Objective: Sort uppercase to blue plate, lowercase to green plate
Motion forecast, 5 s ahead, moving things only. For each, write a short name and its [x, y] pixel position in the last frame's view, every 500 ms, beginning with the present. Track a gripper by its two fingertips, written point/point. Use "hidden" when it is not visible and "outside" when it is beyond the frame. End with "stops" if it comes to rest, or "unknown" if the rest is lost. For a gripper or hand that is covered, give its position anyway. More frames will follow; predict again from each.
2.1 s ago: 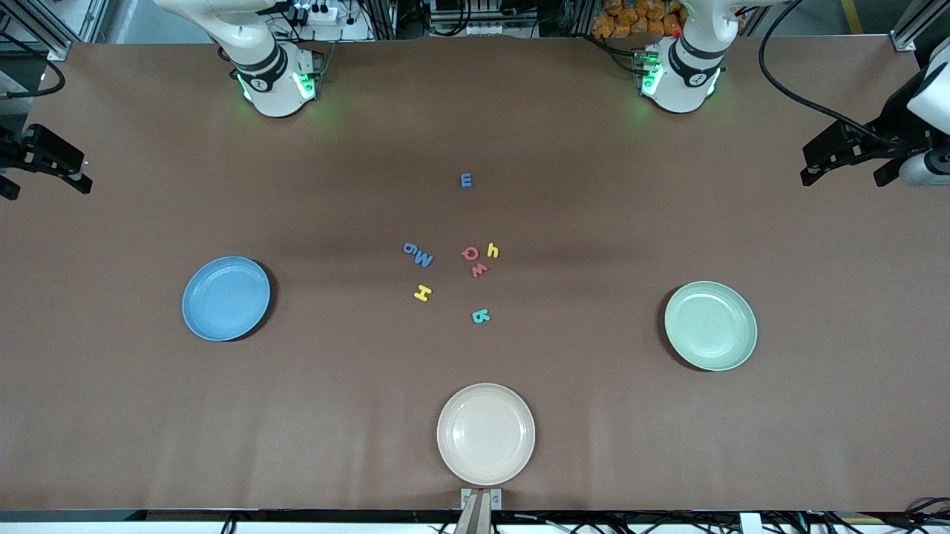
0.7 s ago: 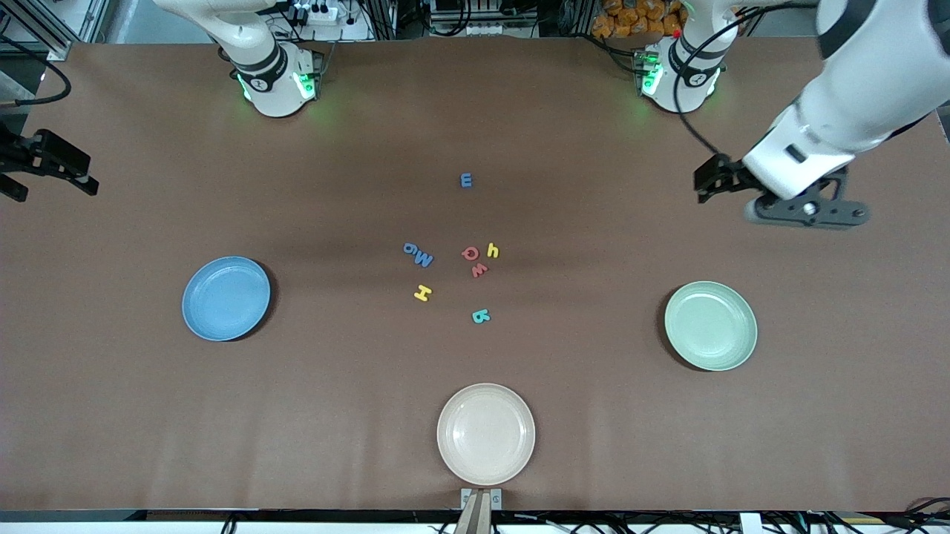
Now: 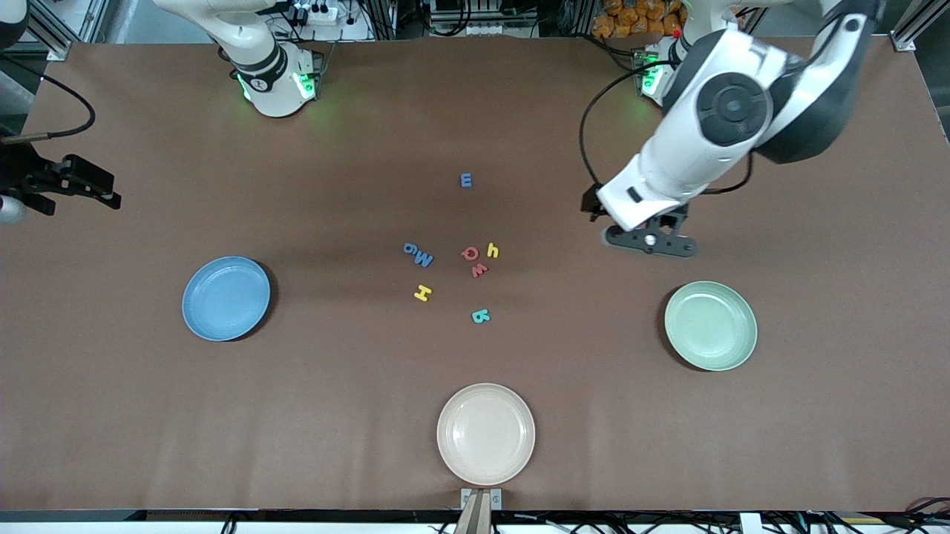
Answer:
robot's left gripper: [593, 217]/[644, 226] [537, 212]/[583, 218] [498, 217]/[540, 222] [485, 227]/[523, 232] [483, 233]/[517, 239] [485, 242]/[515, 248] [482, 246]/[512, 251] [484, 248]/[510, 253] [486, 249]/[508, 253] [491, 251]/[503, 253] [491, 256]/[501, 258]
robot's right gripper: [58, 210]/[118, 204] [81, 227]/[137, 221] [131, 272]/[183, 265] [167, 297]/[216, 290] [177, 302]/[224, 295] [181, 303]/[227, 295] [180, 303]/[226, 296] [181, 303]/[227, 296] [181, 303]/[227, 296] [181, 303]/[227, 296] [192, 303]/[237, 295]

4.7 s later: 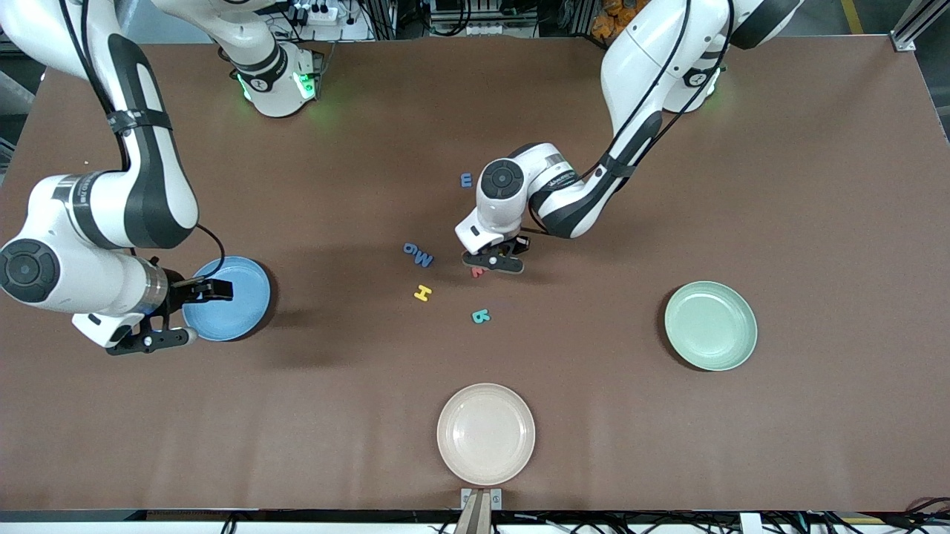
robot's left gripper: [492, 252]/[502, 253] [503, 270]/[513, 271] [608, 306]/[621, 307] [704, 319]/[716, 321] [706, 323]/[735, 327] [722, 332]/[770, 337] [749, 317]/[804, 322] [761, 295]/[819, 297] [754, 289]/[811, 292] [752, 288]/[810, 290] [767, 268]/[828, 270]
robot's right gripper: [182, 303]/[228, 296] [196, 304]/[241, 296] [228, 306]/[273, 294] [335, 298]/[374, 275] [416, 289]/[444, 260] [453, 277]/[474, 246] [462, 277]/[482, 247] stops

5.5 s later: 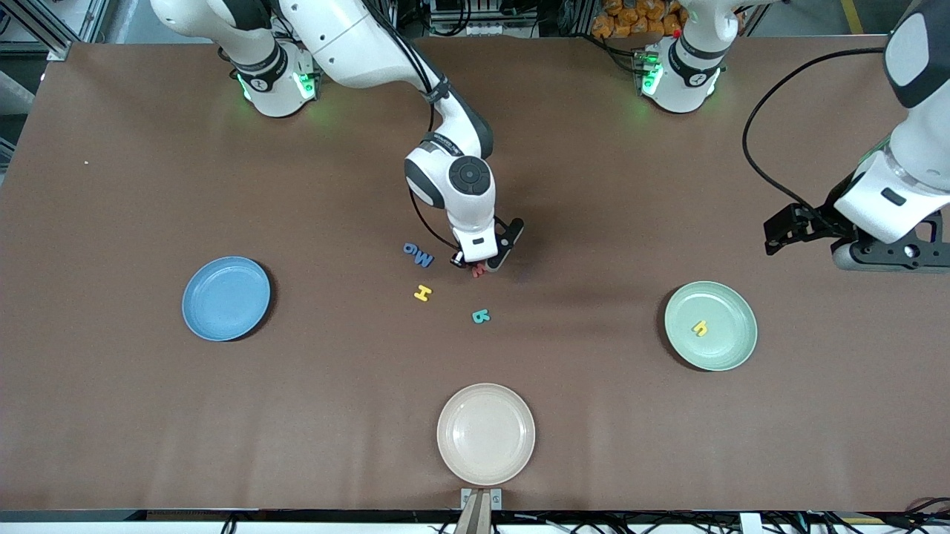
robot's left gripper: [770, 251]/[830, 253] [773, 245]/[835, 247] [774, 240]/[836, 242] [750, 237]/[811, 242] [645, 234]/[700, 241] [543, 233]/[589, 250] [484, 239]/[518, 262] [466, 242]/[493, 269] [467, 248]/[488, 272] [468, 253]/[485, 273] [469, 258]/[484, 276]
robot's right gripper: [467, 263]/[477, 248] [449, 275]/[458, 264] [365, 303]/[378, 293] [261, 313]/[277, 305] [200, 299]/[215, 291] [195, 302]/[230, 281] [185, 312]/[222, 292] [157, 315]/[196, 298] stops

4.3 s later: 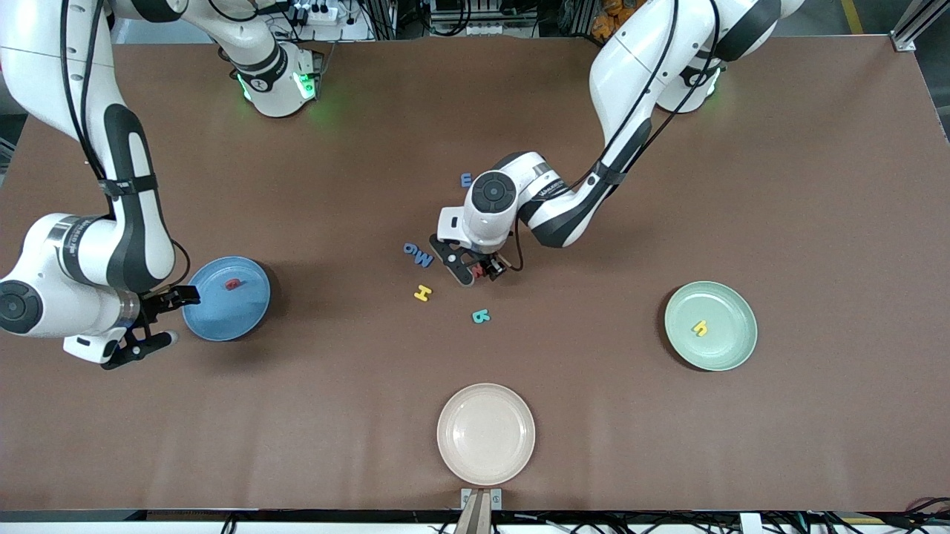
red lowercase letter w: [478, 270] [478, 270] [478, 270] [478, 270] hidden hidden hidden hidden hidden hidden [686, 306]
robot's left gripper: [467, 251]/[485, 273] [469, 256]/[485, 276] [472, 261]/[485, 277] [476, 268]/[483, 276] [496, 290]/[504, 298] [617, 302]/[629, 307] [678, 298]/[690, 300] [695, 308]/[708, 310] [704, 316]/[744, 319] [734, 316]/[784, 319] [763, 291]/[821, 298]
robot's right gripper: [156, 317]/[195, 300] [156, 317]/[195, 300] [156, 317]/[195, 300] [156, 317]/[195, 300] [161, 318]/[200, 300] [207, 327]/[244, 305] [287, 326]/[324, 302] [362, 323]/[402, 306] [421, 331]/[459, 317] [439, 333]/[476, 319] [426, 318]/[460, 297]

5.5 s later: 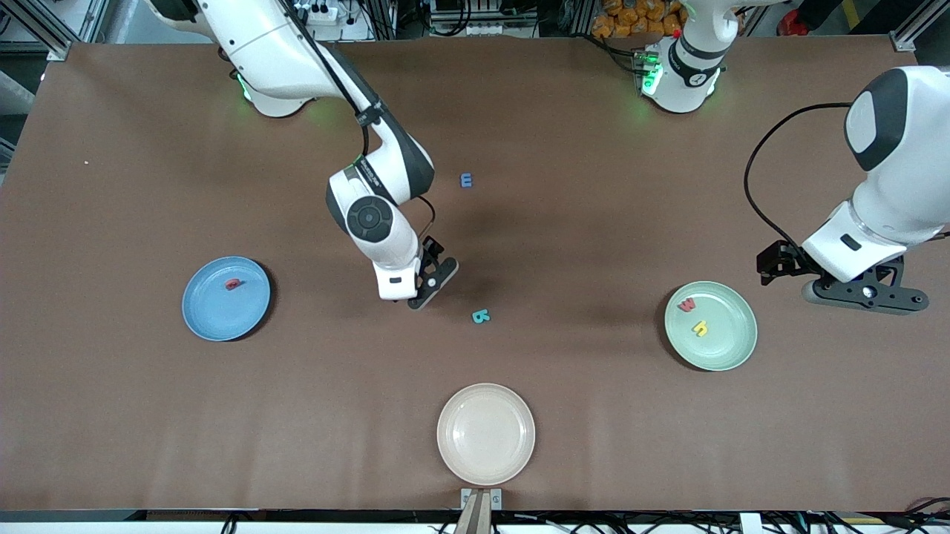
robot's left gripper: [766, 282]/[825, 290] [760, 275]/[818, 285] [754, 266]/[811, 277] [751, 262]/[807, 275] [750, 262]/[806, 275] [761, 261]/[820, 274] [773, 243]/[836, 251] [744, 235]/[803, 245] [593, 217]/[643, 243] [519, 231]/[546, 271] [493, 217]/[505, 259]
robot's right gripper: [407, 293]/[434, 264] [401, 285]/[422, 254] [406, 283]/[423, 251] [419, 274]/[434, 242] [417, 273]/[433, 242] [423, 268]/[431, 251] [416, 269]/[423, 257] [359, 296]/[369, 284] [267, 309]/[281, 299] [222, 294]/[236, 286] [203, 291]/[229, 276]

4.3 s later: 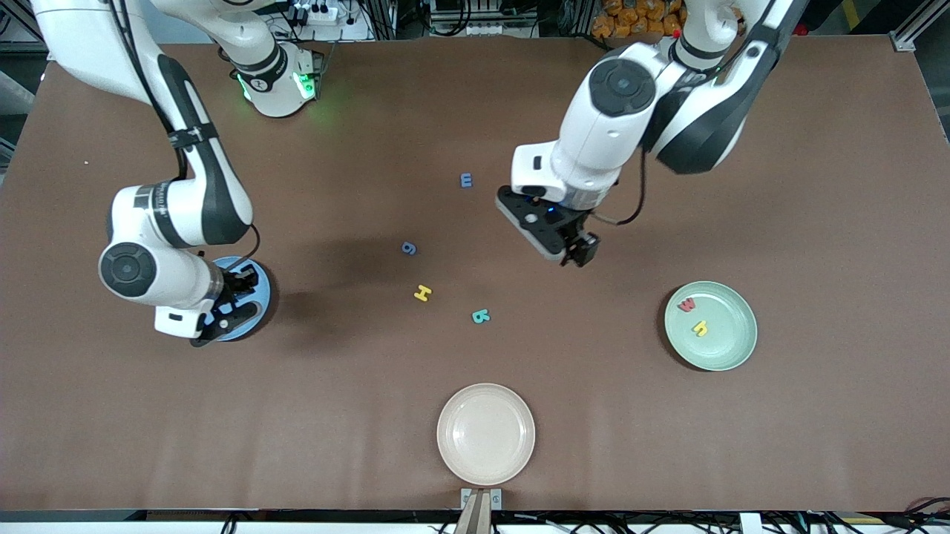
robot's left gripper: [530, 225]/[565, 260] [508, 230]/[524, 272] [467, 203]/[472, 244] [439, 212]/[439, 249] [418, 218]/[416, 249] [418, 228]/[415, 258] [412, 229]/[410, 255] stops
robot's right gripper: [236, 298]/[250, 290] [207, 290]/[225, 280] [196, 293]/[233, 273] [190, 301]/[230, 283] [166, 309]/[208, 295] [162, 312]/[206, 301] [156, 315]/[199, 309] [162, 319]/[204, 313] stops

